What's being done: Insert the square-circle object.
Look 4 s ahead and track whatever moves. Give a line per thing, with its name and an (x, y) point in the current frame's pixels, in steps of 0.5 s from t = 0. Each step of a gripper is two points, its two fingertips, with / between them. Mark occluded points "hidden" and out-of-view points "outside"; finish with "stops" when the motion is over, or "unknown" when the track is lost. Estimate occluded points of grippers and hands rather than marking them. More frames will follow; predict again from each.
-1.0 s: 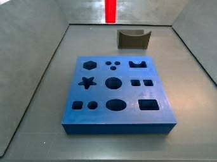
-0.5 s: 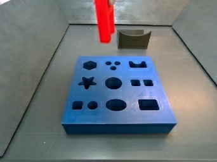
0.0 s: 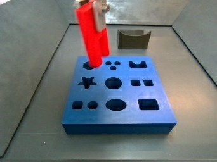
red square-circle peg: (94, 33) (83, 54) (78, 66) (74, 76) (76, 84) (79, 87) (77, 87) (80, 95) (82, 104)
blue board with shaped holes: (117, 93) (117, 93) (117, 93) (117, 93) (117, 93) (117, 93) (117, 93) (115, 93) (118, 99)
gripper: (102, 29)/(84, 26) (90, 53)/(78, 45) (80, 69)/(75, 58) (70, 82)/(71, 69) (70, 90)/(73, 75) (73, 93)/(76, 78) (73, 93)/(76, 78) (74, 101)/(79, 87) (78, 111)/(83, 97)

